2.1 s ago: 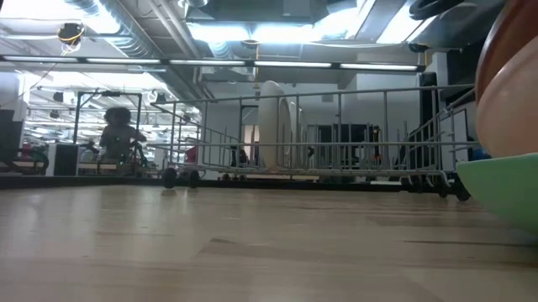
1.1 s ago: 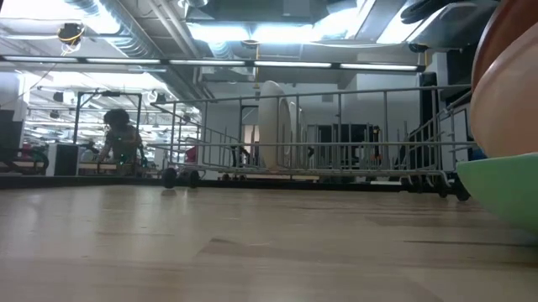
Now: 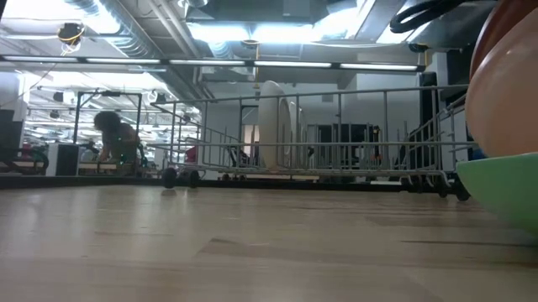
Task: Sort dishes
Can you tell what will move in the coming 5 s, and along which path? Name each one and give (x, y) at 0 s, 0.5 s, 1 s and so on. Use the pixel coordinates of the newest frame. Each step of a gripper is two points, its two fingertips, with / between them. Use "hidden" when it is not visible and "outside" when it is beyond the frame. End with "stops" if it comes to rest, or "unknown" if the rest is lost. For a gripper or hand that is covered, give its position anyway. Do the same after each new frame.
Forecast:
brown plate: (509, 55) (510, 53) (516, 47) (512, 53) (518, 61) (521, 66) (521, 67) (521, 70) (522, 84) (522, 84) (521, 60)
peach plate: (507, 96) (506, 95) (508, 100) (508, 99) (516, 109) (522, 117) (523, 118) (524, 122) (526, 134) (525, 131) hidden
robot's left gripper: outside outside (472, 58)/(495, 72) (450, 39)/(471, 47) (522, 4)/outside outside outside outside outside outside outside

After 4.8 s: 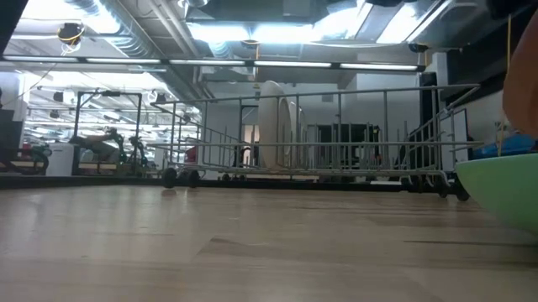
brown plate: (523, 84) (518, 25) (511, 26) (526, 58) (532, 74) (530, 89) (515, 102) (506, 112) (503, 124) (488, 133) (482, 127)
robot's right gripper: outside outside (536, 9)/(531, 16) outside outside outside outside outside outside outside outside

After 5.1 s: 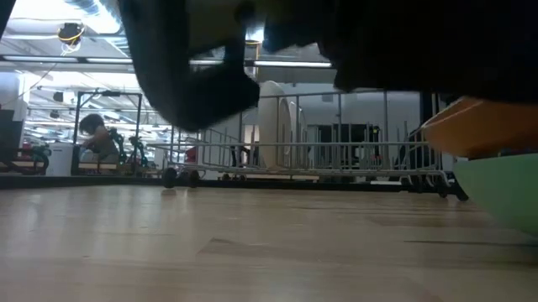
brown plate: (483, 124) (458, 29) hidden (264, 15) (260, 43) (256, 72) (251, 100) (248, 104) (245, 107) (241, 110) (231, 129)
robot's left gripper: outside outside outside outside (277, 39)/(277, 39) (270, 65)/(270, 65) (269, 69)/(269, 69) (258, 74)/(259, 72) (253, 80)/(255, 77) (246, 85)/(249, 81) (232, 101)/(236, 97)

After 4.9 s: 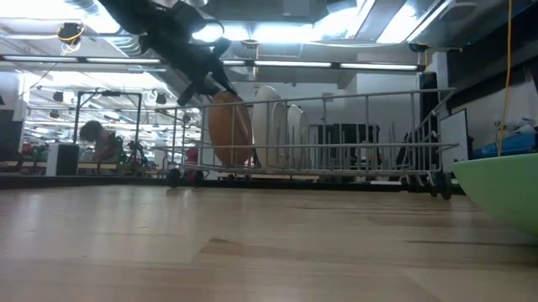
robot's left gripper: (233, 101)/(236, 97) (230, 101)/(238, 93) (242, 80)/(249, 71) outside outside outside outside outside outside outside outside

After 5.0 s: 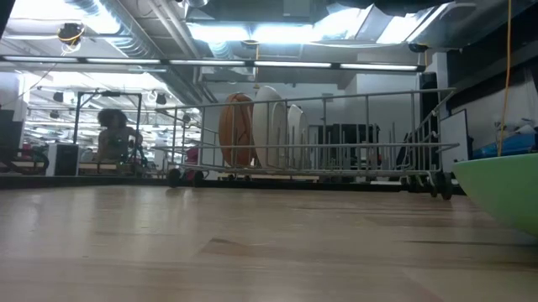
peach plate: hidden hidden (509, 148) hidden hidden hidden (467, 136) (467, 122) (462, 117) (461, 99) (459, 81)
green plate: (504, 190) (504, 190) (500, 185) (477, 191) (452, 196) (444, 197) (444, 197) (444, 197) (440, 197) stops
robot's left gripper: outside outside outside outside outside outside (471, 69)/(457, 104) (434, 88)/(407, 133) (396, 130)/(361, 171) (428, 121)/(393, 165) (420, 132)/(417, 135)

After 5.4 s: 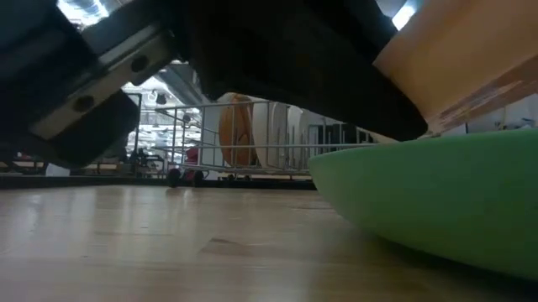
peach plate: (458, 67) (430, 45) (401, 24) (351, 10) (309, 42) (306, 71) (306, 88) (305, 102) (304, 113) (303, 120) (302, 128)
small white plate: (297, 137) (297, 137) (297, 137) (297, 137) (297, 137) (297, 137) (293, 137) (288, 138) stops
robot's left gripper: (421, 127)/(420, 128) (507, 25)/(507, 26) outside outside outside (308, 33)/(308, 33) (315, 63)/(315, 63) (313, 70)/(314, 69) (306, 82)/(307, 81) (300, 89)/(301, 88) (296, 93)/(301, 88)
robot's right gripper: outside (526, 14)/(521, 29) outside outside outside outside outside outside outside outside outside

